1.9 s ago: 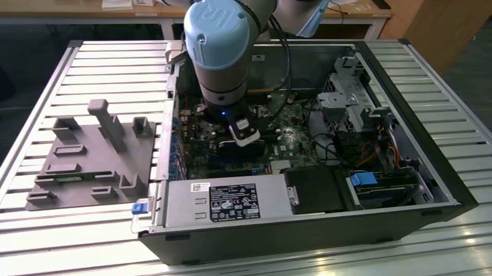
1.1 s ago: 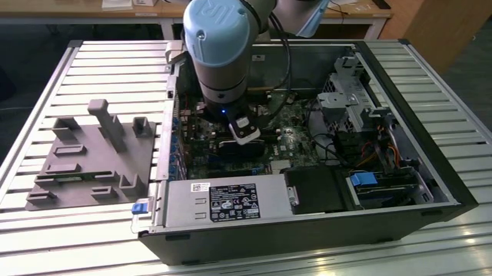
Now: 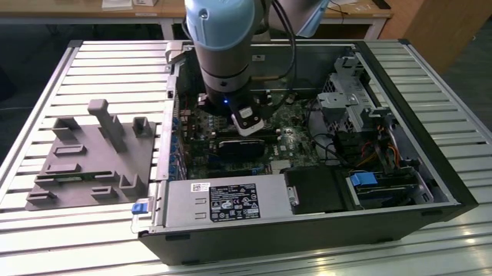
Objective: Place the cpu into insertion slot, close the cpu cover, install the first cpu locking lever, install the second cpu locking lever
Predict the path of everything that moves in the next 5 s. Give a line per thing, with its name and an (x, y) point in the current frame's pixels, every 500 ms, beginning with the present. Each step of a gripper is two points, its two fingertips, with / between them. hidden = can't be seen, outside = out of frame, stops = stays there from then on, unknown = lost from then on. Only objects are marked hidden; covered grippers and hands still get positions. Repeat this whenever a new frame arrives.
gripper: (233, 123)/(233, 123) (238, 123)/(238, 123) (244, 122)/(243, 122) (249, 121)/(249, 121) (253, 120)/(253, 120) (253, 121)/(253, 121) stops

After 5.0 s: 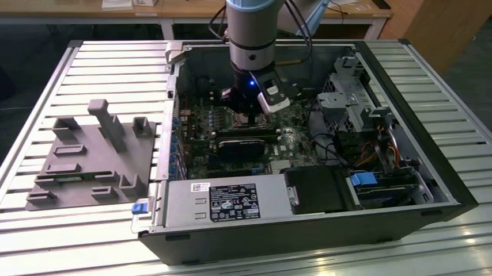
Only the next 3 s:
gripper: (253, 125)/(253, 125) (253, 123)/(252, 123) (252, 121)/(252, 121) (252, 120)/(252, 120) (252, 118)/(252, 118) (252, 115)/(252, 115) (252, 114)/(252, 114)

